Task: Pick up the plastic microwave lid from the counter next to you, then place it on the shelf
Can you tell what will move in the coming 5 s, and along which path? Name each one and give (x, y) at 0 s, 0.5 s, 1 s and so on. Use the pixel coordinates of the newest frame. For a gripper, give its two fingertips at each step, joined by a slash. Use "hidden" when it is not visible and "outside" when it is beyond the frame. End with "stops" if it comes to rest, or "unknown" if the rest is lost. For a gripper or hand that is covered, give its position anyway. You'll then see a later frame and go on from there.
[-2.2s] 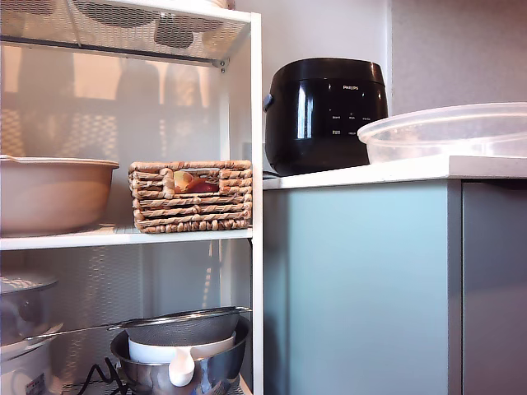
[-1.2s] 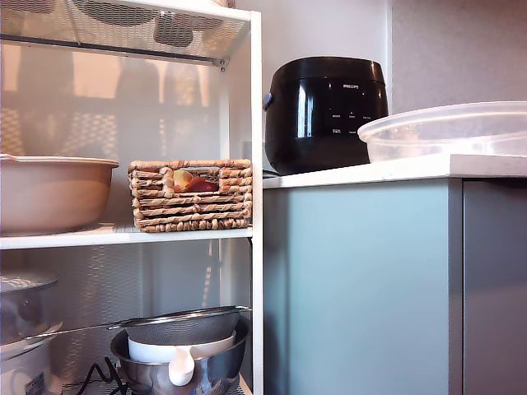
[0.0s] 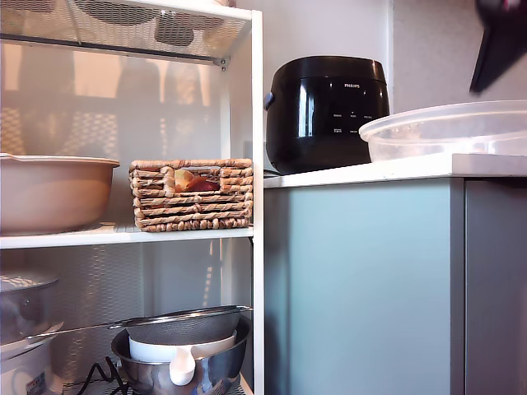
clear plastic microwave lid: (471, 133) (469, 132) (461, 129) (419, 104) (354, 77) (287, 108) (240, 155) (209, 156) (193, 148) (190, 141) (190, 149)
left gripper: outside outside outside outside (29, 34)/(25, 104) (103, 68)/(65, 133) (148, 135)/(97, 196) (142, 181)/(97, 231) (123, 197)/(102, 221) (112, 202)/(107, 211) (110, 211)/(108, 217)
right gripper: (478, 93)/(471, 91) (474, 142)/(467, 139) (457, 139)/(450, 137) (422, 109)/(416, 107) (365, 79)/(359, 77) (311, 114)/(304, 111) (279, 163)/(273, 159) (256, 162)/(251, 156) (239, 153)/(232, 148) (220, 147)/(211, 133) (211, 112)/(205, 110)

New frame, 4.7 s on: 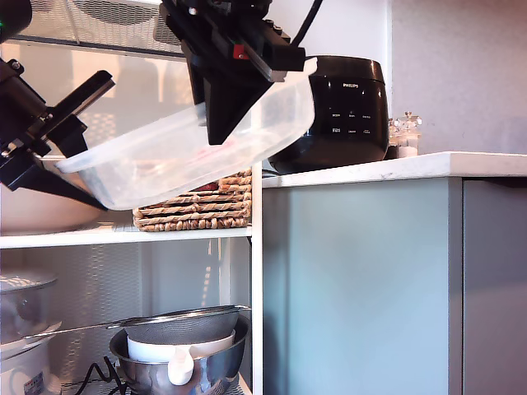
clear plastic microwave lid: (192, 139) (189, 154) (171, 141) (147, 130) (122, 119) (95, 106) (85, 112) (72, 122) (64, 131) (65, 135) (65, 135)
left gripper: (110, 203)/(107, 210) (110, 216)/(108, 221) (101, 204)/(98, 208) (79, 184)/(76, 189) (55, 163)/(51, 167) (35, 142)/(30, 146) (35, 137)/(30, 141) (26, 137)/(20, 141) (15, 139)/(7, 145) (28, 132)/(7, 145) (33, 128)/(7, 138)
right gripper: (214, 145)/(203, 126) (209, 93)/(206, 100) outside outside outside outside outside outside outside outside outside

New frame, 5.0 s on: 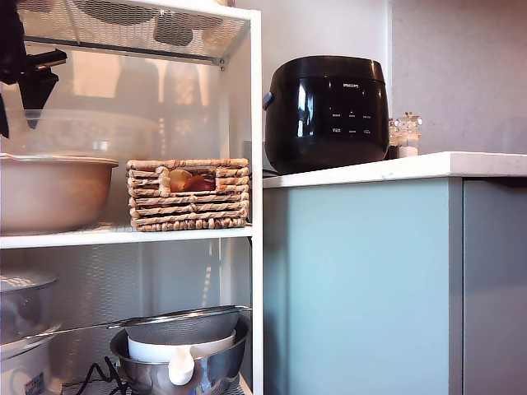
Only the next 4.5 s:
left gripper: (33, 128)/(7, 138) (24, 97)/(1, 103) (15, 77)/(7, 78) outside outside outside (44, 26)/(40, 28) outside outside outside

